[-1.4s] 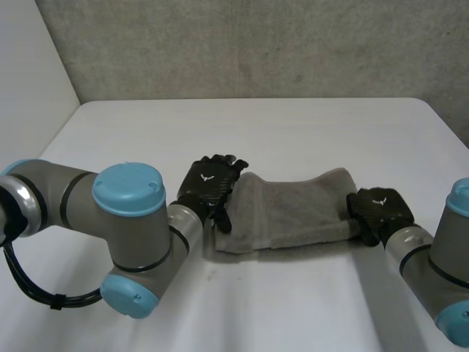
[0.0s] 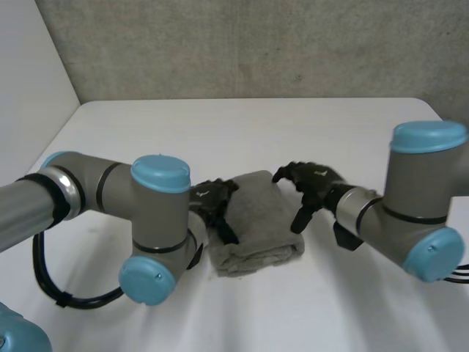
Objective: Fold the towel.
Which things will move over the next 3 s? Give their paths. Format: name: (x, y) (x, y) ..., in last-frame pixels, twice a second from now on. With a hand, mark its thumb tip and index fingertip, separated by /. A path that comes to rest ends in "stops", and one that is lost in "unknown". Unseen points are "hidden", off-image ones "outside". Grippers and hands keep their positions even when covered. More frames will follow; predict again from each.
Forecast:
left robot hand: (234, 241)/(237, 187) (193, 198)/(195, 125) (153, 155)/(154, 64) (113, 111)/(113, 2) (117, 113)/(116, 5) stops
right robot hand: (295, 230)/(275, 180) (323, 194)/(306, 135) (352, 159)/(336, 91) (380, 123)/(367, 47) (374, 126)/(360, 49) stops

